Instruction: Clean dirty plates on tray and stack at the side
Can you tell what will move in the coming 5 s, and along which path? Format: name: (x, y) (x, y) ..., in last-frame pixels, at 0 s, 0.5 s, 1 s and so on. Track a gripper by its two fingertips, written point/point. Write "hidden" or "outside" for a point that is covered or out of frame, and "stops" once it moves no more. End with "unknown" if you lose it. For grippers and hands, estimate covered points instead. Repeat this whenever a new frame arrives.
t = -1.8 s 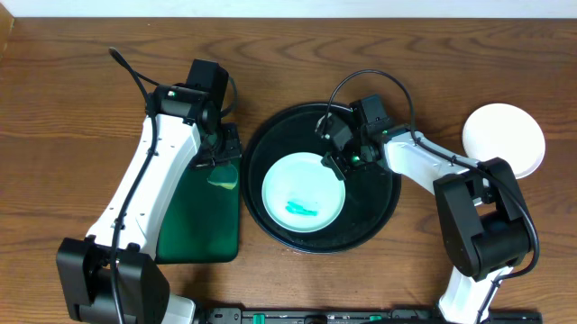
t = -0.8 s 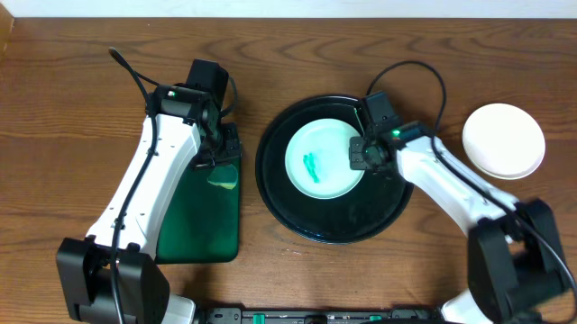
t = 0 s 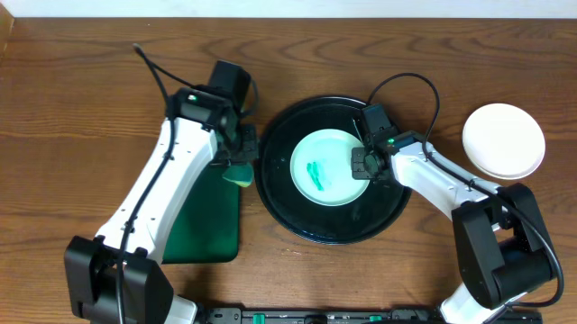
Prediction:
pale green plate: (330, 167) (328, 167) (327, 170) (327, 174) (327, 176) (328, 177) (328, 177) (325, 176) (325, 176) (318, 178) (312, 179)
green sponge: (240, 168) (245, 168) (263, 168) (282, 168) (288, 168) (288, 168) (288, 168) (288, 169) (289, 171) (300, 175) (313, 179)
robot's left gripper: (238, 155)/(241, 155) (244, 155)/(246, 155) (251, 157)/(254, 157) (282, 157)/(284, 157) (287, 161)/(289, 161) (287, 161)/(289, 161) (287, 161)/(289, 161) (286, 162)/(288, 162) (288, 164)/(291, 164) (316, 179)/(318, 180) (311, 173)/(313, 173)
robot's right gripper: (366, 167)/(369, 167) (359, 167)/(364, 167) (362, 166)/(362, 166) (364, 176)/(364, 176) (354, 175)/(378, 178) (354, 168)/(368, 168) (352, 170)/(368, 170) (361, 172)/(361, 172) (360, 170)/(360, 170) (351, 169)/(351, 169) (349, 172)/(349, 172)

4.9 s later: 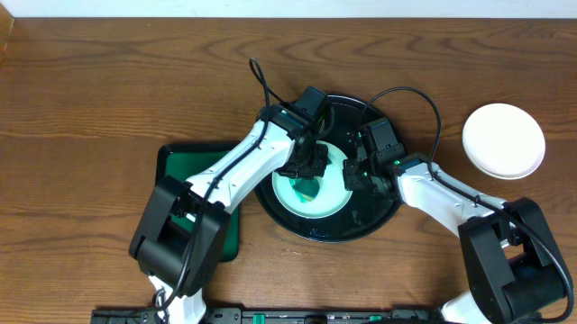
green sponge: (308, 178) (331, 181) (320, 186) (321, 187) (329, 187) (336, 184) (328, 170) (297, 170) (301, 176) (313, 171) (317, 168)
round black tray: (330, 167) (331, 167) (331, 168) (334, 168) stops
robot's left gripper: (311, 172)/(313, 172) (333, 181)/(334, 180) (317, 185)/(319, 185) (272, 174)/(274, 174) (288, 176)/(290, 176) (343, 185)/(345, 185) (321, 164)/(322, 164) (285, 170)/(287, 169) (313, 183)/(315, 183) (346, 193)/(348, 193) (306, 162)/(307, 161)

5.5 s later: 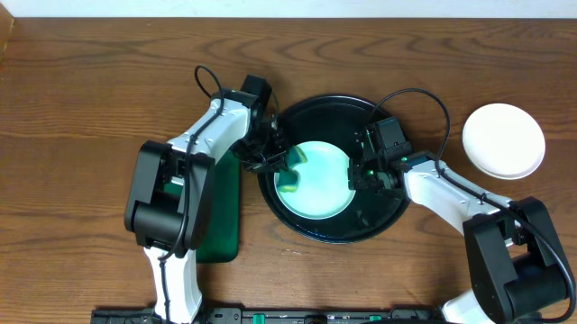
pale green plate: (315, 180) (315, 180) (317, 170) (337, 158) (356, 146) (369, 139) (381, 132) (386, 129) (390, 128) (393, 126) (370, 145)
green sponge: (289, 168) (252, 171) (214, 184) stops
robot's left gripper: (283, 169)/(285, 169) (248, 163)/(250, 162) (207, 175)/(209, 175) stops
robot's right gripper: (353, 175)/(353, 175) (353, 175)/(353, 175) (356, 156)/(356, 156) (375, 148)/(375, 148) (393, 130)/(393, 130) (395, 109)/(395, 109) (395, 107)/(395, 107) (395, 103)/(395, 103) (397, 103)/(397, 103) (397, 103)/(397, 103) (382, 114)/(382, 114)

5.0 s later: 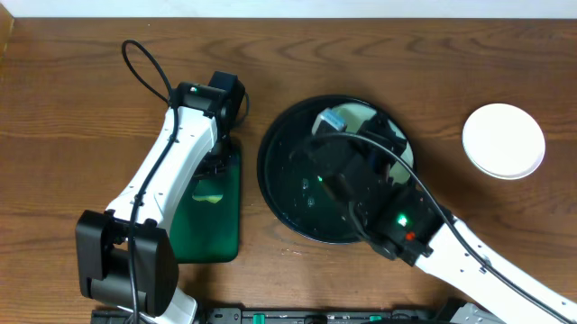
pale green plate: (370, 145) (387, 126) (362, 146) (431, 126) (489, 136) (508, 142) (505, 140) stops
robot's left gripper: (203, 174)/(205, 174) (203, 174)/(205, 174) (203, 175)/(205, 175) (203, 174)/(205, 174) (203, 174)/(205, 173) (203, 174)/(205, 173) (203, 174)/(205, 173) (195, 173)/(197, 173) (194, 183)/(196, 182) (193, 182)/(198, 181) (197, 180)/(199, 179)
robot's right gripper: (382, 114)/(382, 114) (394, 104)/(394, 104) (387, 122)/(387, 122) (425, 122)/(425, 122) (553, 172)/(553, 172) (540, 172)/(540, 172) (525, 139)/(546, 177) (494, 105)/(528, 134) (430, 102)/(479, 109) (419, 115)/(469, 117) (418, 119)/(469, 120)

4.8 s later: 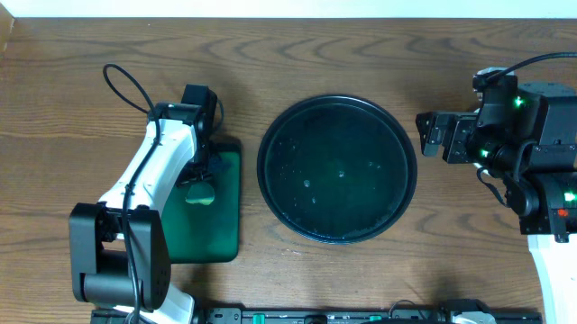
robot's left gripper: (195, 178)/(197, 178) (200, 187)/(202, 187) (186, 196)/(217, 188) (177, 187)/(211, 177) (159, 179)/(196, 165) (126, 200)/(171, 188) (95, 260)/(147, 251) (58, 318)/(118, 310) outside/(112, 316) stops
robot's right gripper: (418, 119)/(469, 120) (418, 120)/(469, 121) (418, 122)/(469, 120) (420, 126)/(473, 121) (422, 143)/(475, 136) (431, 148)/(489, 118) (453, 181)/(522, 145) (449, 195)/(514, 159) (460, 247)/(533, 211) (461, 292)/(531, 258) (455, 309)/(518, 272)

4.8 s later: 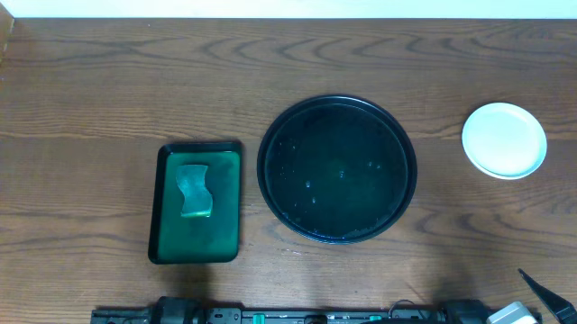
robot's left gripper: outside/(112, 316) outside/(112, 316) outside/(112, 316) (31, 290)/(96, 282) (70, 156)/(127, 152) (119, 175)/(159, 170) (138, 173)/(173, 168) (154, 180)/(186, 172) (161, 188)/(194, 180) stops

